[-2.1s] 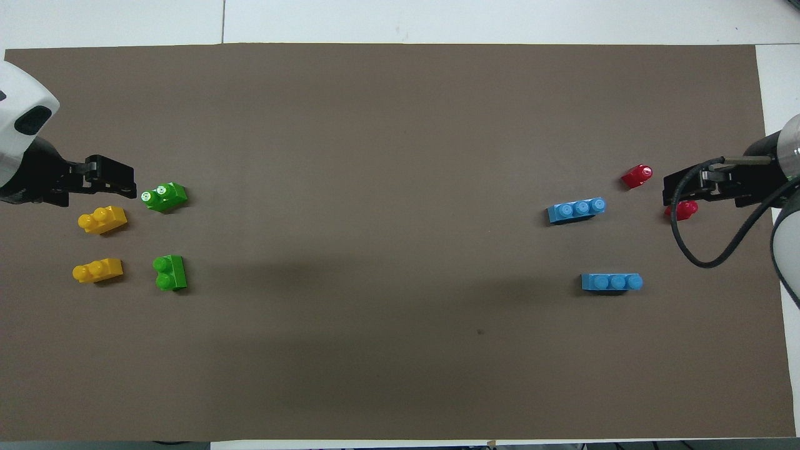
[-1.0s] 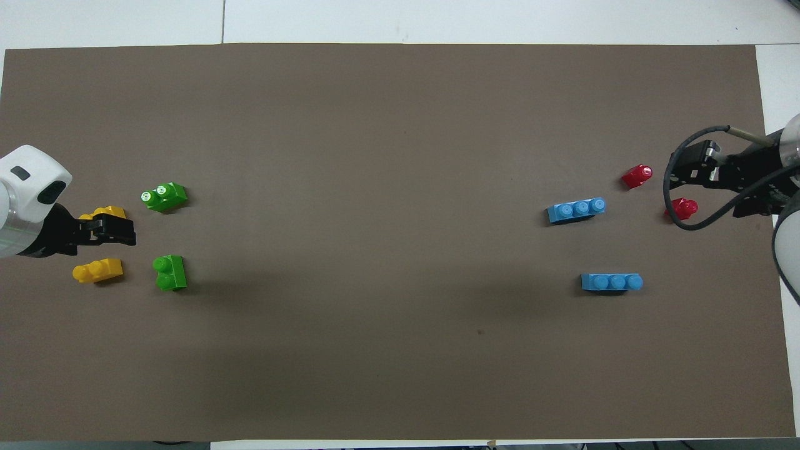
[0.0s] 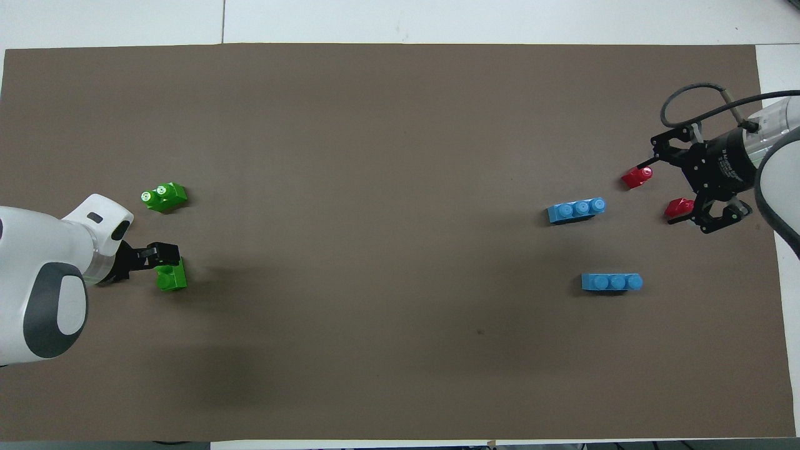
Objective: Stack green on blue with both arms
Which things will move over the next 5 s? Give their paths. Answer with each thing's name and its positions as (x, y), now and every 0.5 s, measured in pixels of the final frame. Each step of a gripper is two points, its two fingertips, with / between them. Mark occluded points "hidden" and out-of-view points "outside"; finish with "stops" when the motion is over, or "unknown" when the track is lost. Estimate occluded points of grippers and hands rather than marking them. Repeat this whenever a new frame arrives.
green brick: (170, 273) (170, 273) (170, 273) (170, 273) (165, 263) (163, 236) (169, 212) (198, 203) (234, 199) (260, 198) (307, 208)
long blue brick: (576, 210) (576, 210) (576, 210) (576, 210) (576, 210) (576, 210) (577, 213) (552, 193) (477, 196) (398, 214) (372, 228)
robot's left gripper: (171, 258)/(125, 271) (185, 259)/(144, 268) (185, 262)/(145, 271) (176, 266)/(160, 270) (169, 256)/(152, 259) (165, 223)/(147, 231) (172, 199)/(156, 212) (195, 188)/(182, 205) (227, 187)/(219, 205) (254, 186)/(250, 205) (306, 200)/(306, 219)
robot's right gripper: (671, 217)/(642, 167) (642, 214)/(623, 165) (620, 220)/(605, 175) (609, 231)/(594, 188) (600, 234)/(588, 192) (596, 231)/(586, 193) (588, 221)/(584, 204) (568, 200)/(565, 184) (483, 197)/(481, 180) (408, 221)/(408, 204) (382, 237)/(383, 221)

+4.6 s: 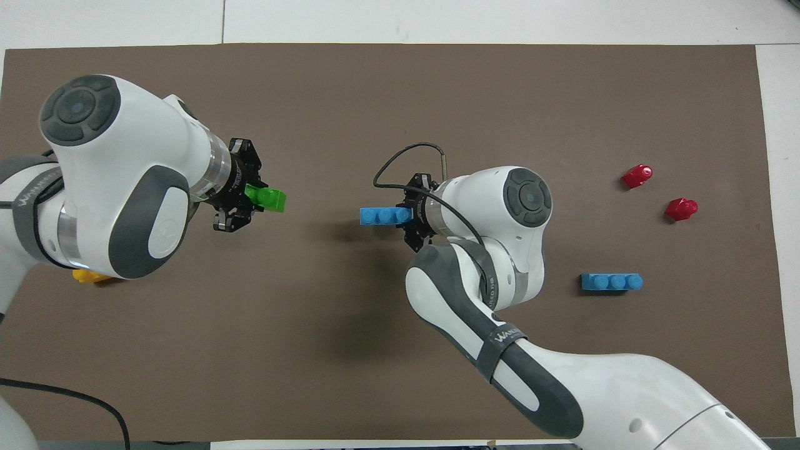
green brick: (264, 198) (313, 210) (346, 217) (348, 213) (352, 218) (355, 223) (356, 226) (358, 228) (362, 226) (365, 221) (365, 219)
long blue brick: (386, 216) (371, 228) (369, 230) (369, 230) (369, 230) (369, 230) (369, 230) (369, 231) (371, 228) stops
robot's left gripper: (259, 186)/(256, 205) (318, 204)/(318, 222) (334, 207)/(337, 225) (339, 204)/(342, 222) (340, 207)/(343, 224) (350, 213)/(352, 230) (353, 218)/(355, 235) (354, 218)/(355, 235) (346, 211)/(348, 248) (312, 184)/(311, 232) (242, 184)/(220, 233)
robot's right gripper: (400, 224)/(400, 207) (381, 238)/(381, 222) (380, 238)/(380, 222) (380, 238)/(380, 222) (380, 237)/(380, 222) (380, 237)/(381, 222) (380, 237)/(381, 222) (380, 237)/(381, 222) (382, 236)/(383, 220) (395, 236)/(397, 205) (401, 238)/(404, 195)

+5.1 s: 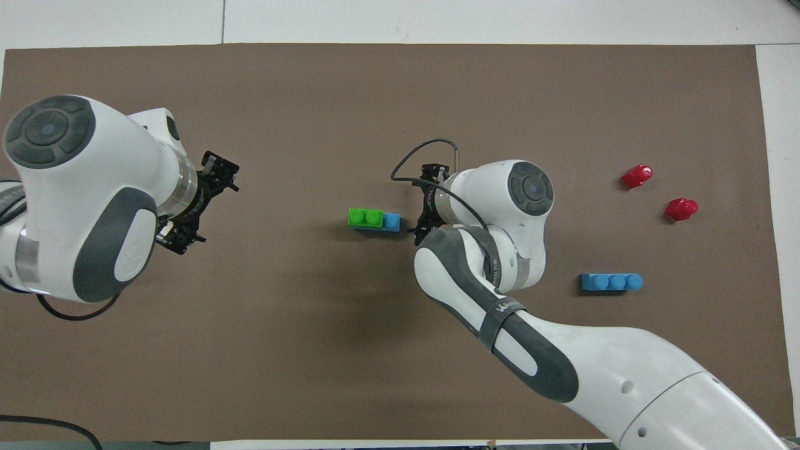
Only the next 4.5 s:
robot's left gripper: (230, 187)/(202, 234) (160, 202)/(109, 233) (130, 200)/(69, 215) (132, 209)/(72, 213) (125, 206)/(67, 213) (124, 211)/(63, 216) (122, 230)/(59, 235) (125, 217)/(61, 220) (138, 200)/(74, 200) (142, 199)/(78, 199)
robot's right gripper: (410, 230)/(414, 186) (470, 178)/(467, 128) (569, 165)/(531, 127) (665, 174)/(602, 165) (712, 181)/(646, 179) (734, 190)/(665, 189) (736, 199)/(666, 198) stops

